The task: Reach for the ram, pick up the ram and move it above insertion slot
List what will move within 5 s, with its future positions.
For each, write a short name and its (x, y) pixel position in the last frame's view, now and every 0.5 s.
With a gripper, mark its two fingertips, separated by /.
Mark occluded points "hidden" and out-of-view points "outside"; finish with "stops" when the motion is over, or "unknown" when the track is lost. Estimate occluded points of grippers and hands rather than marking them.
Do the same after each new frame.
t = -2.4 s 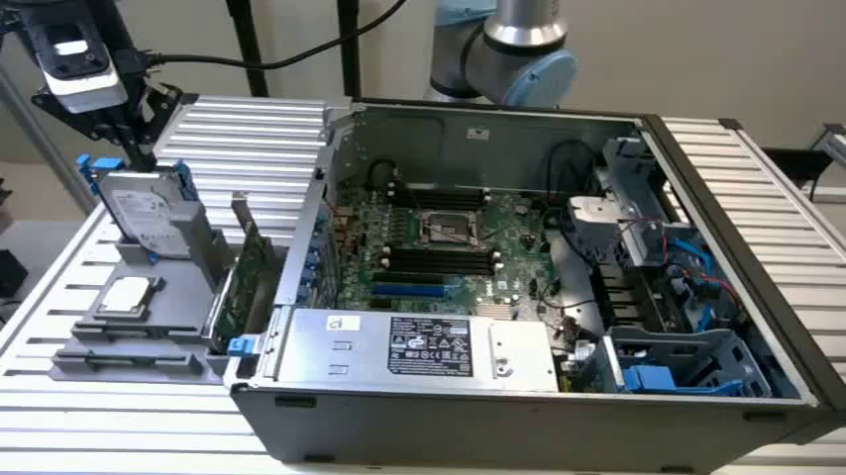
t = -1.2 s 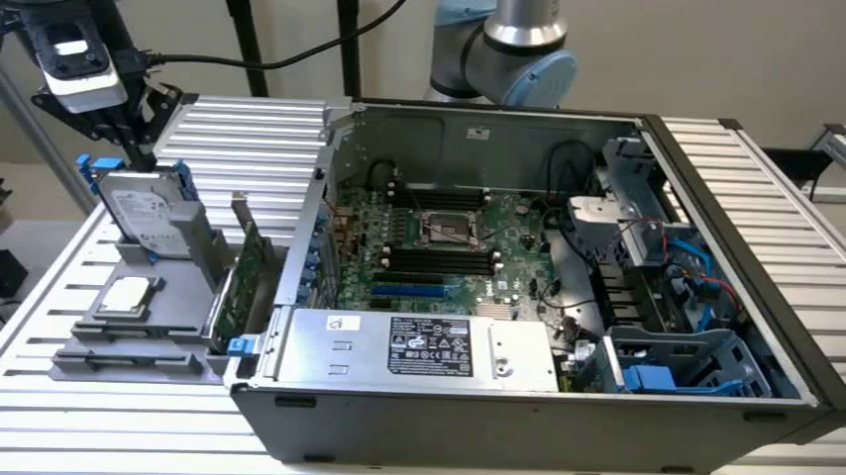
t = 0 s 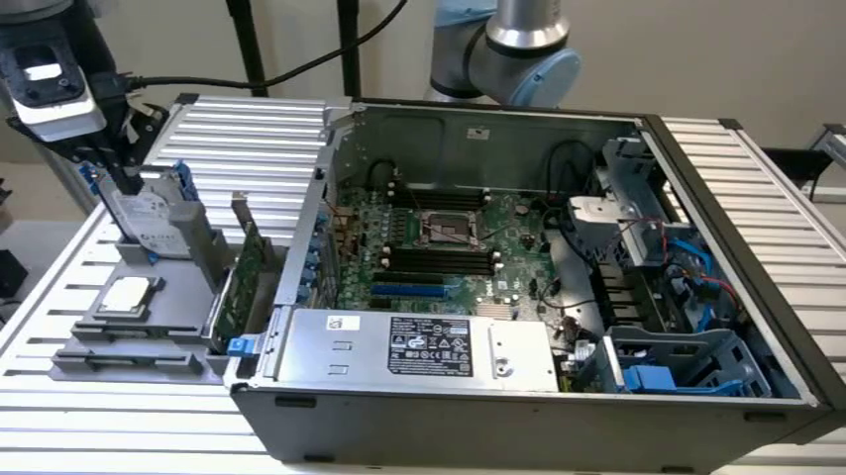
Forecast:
gripper: (138, 192)/(138, 192) (129, 210)/(129, 210) (120, 227)/(119, 227) (110, 243)/(109, 243) (100, 258)/(99, 258) (92, 271)/(92, 271) (85, 278)/(84, 278) (81, 284)/(80, 284) stops

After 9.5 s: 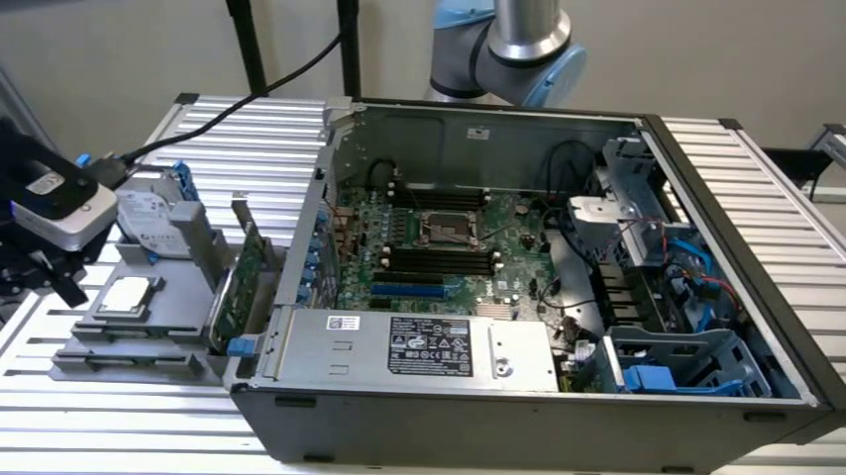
gripper: (84, 302)/(83, 302) (85, 304)/(84, 305) (86, 307)/(85, 308) (87, 310)/(87, 310) (89, 312)/(88, 313) (90, 315)/(90, 315) (92, 317)/(91, 318) (94, 320)/(93, 320) (97, 321)/(97, 322) (99, 321)/(99, 321) (106, 321)/(106, 321)

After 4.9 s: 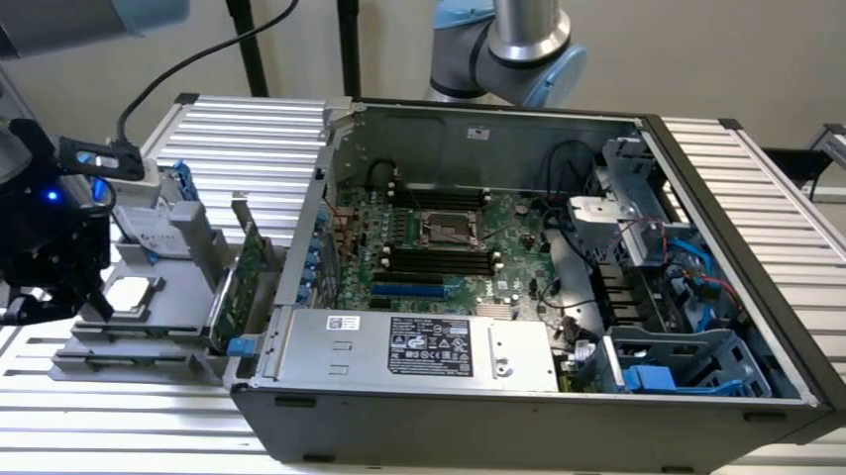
gripper: (105, 320)/(105, 321) (105, 322)/(104, 322) (105, 322)/(105, 323) (110, 313)/(100, 332) (114, 314)/(101, 339) (117, 321)/(104, 346) (120, 329)/(107, 353) (123, 335)/(110, 360) (126, 341)/(114, 366) (129, 347)/(117, 371) (132, 352)/(121, 376)

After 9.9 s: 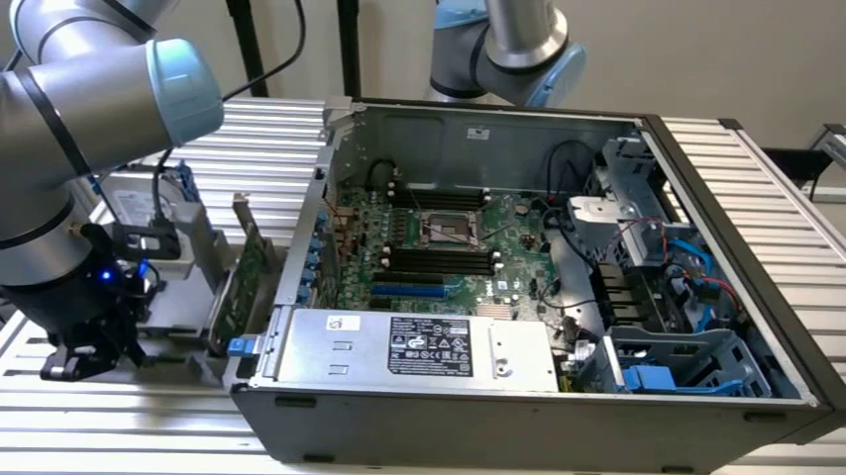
green RAM stick: (124, 360) (124, 360) (124, 360) (124, 360) (121, 356) (117, 352) (114, 348) (108, 337) (103, 326) (98, 315) (102, 300)
gripper: (135, 367)/(134, 371) (135, 368)/(133, 371) (135, 368)/(133, 371) (135, 368)/(134, 372) (135, 368)/(134, 371) (132, 365)/(131, 368) (125, 356)/(124, 359) (117, 344)/(115, 347) (111, 331)/(109, 335) (110, 317)/(108, 321) (111, 301)/(109, 305)

